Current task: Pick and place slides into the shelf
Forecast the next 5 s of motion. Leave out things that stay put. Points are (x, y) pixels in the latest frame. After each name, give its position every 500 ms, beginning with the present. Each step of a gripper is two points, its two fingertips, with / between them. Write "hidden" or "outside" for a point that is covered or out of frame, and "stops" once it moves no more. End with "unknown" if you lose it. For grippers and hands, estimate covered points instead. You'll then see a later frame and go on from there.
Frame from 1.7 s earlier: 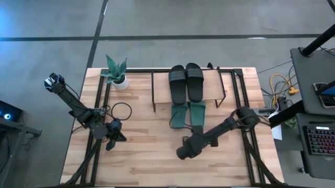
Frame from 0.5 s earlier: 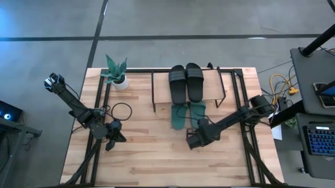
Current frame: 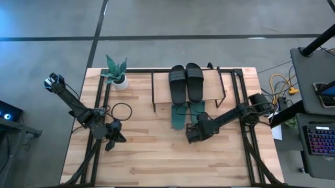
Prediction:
green slide sandal: (197, 108) (197, 105) (196, 101) stops
robot's left gripper: (126, 142)/(126, 142) (126, 142)/(126, 143) (126, 142)/(126, 143) (127, 142)/(127, 143) (132, 144)/(132, 144) (147, 143)/(147, 143) (158, 141)/(158, 142) (169, 139)/(169, 140) (172, 136)/(172, 136) (173, 130)/(173, 131) (179, 125)/(179, 125)
robot's right gripper: (199, 127)/(199, 127) (198, 116)/(198, 116) (197, 122)/(197, 122) (185, 135)/(185, 135) (184, 140)/(184, 140) (190, 151)/(190, 151) (193, 149)/(193, 149) (201, 139)/(201, 139) (208, 131)/(208, 131) (210, 125)/(210, 125) (217, 119)/(217, 119)

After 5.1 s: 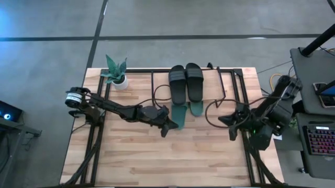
green slide sandal: (179, 113) (179, 113) (179, 113) (179, 113) (179, 113) (179, 112) (179, 110) (179, 106) (179, 101) stops
robot's left gripper: (179, 125)/(179, 125) (179, 128)/(179, 128) (174, 129)/(174, 129) (176, 139)/(176, 139) (182, 141)/(182, 141) (180, 135)/(180, 135) (180, 131)/(180, 131) (182, 118)/(182, 118) (185, 119)/(185, 119) (182, 126)/(182, 126) (171, 120)/(171, 120)
robot's right gripper: (218, 118)/(218, 118) (220, 118)/(220, 118) (219, 119)/(219, 119) (219, 119)/(219, 119) (219, 119)/(219, 119) (220, 118)/(220, 118) (220, 118)/(220, 118) (220, 118)/(220, 118) (220, 117)/(220, 117) (221, 121)/(221, 121) (213, 125)/(213, 125)

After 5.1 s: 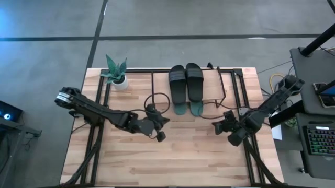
robot's left gripper: (170, 119)/(170, 119) (170, 120)/(170, 120) (170, 120)/(170, 120) (170, 121)/(170, 121) (169, 123)/(169, 123) (170, 120)/(170, 120) (177, 119)/(177, 119) (174, 115)/(174, 115) (173, 114)/(173, 114) (156, 106)/(156, 106) (147, 113)/(147, 113)
robot's right gripper: (212, 124)/(212, 124) (206, 124)/(206, 124) (200, 122)/(200, 122) (198, 116)/(198, 116) (195, 115)/(195, 115) (197, 129)/(197, 129) (209, 107)/(209, 107) (217, 104)/(217, 104) (218, 116)/(218, 116) (230, 109)/(230, 109) (224, 121)/(224, 121)

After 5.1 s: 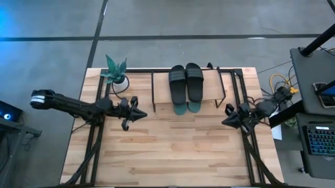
robot's left gripper: (146, 114)/(146, 114) (139, 109)/(139, 109) (138, 111)/(138, 111) (139, 111)/(139, 111) (139, 110)/(139, 110) (139, 111)/(139, 111) (140, 112)/(140, 112) (140, 114)/(140, 114) (136, 114)/(136, 114) (131, 110)/(131, 110) (132, 111)/(132, 111)
robot's right gripper: (222, 123)/(222, 123) (226, 119)/(226, 119) (223, 122)/(223, 122) (219, 123)/(219, 123) (214, 119)/(214, 119) (211, 115)/(211, 115) (211, 111)/(211, 111) (210, 112)/(210, 112) (211, 110)/(211, 110) (211, 107)/(211, 107) (211, 107)/(211, 107)

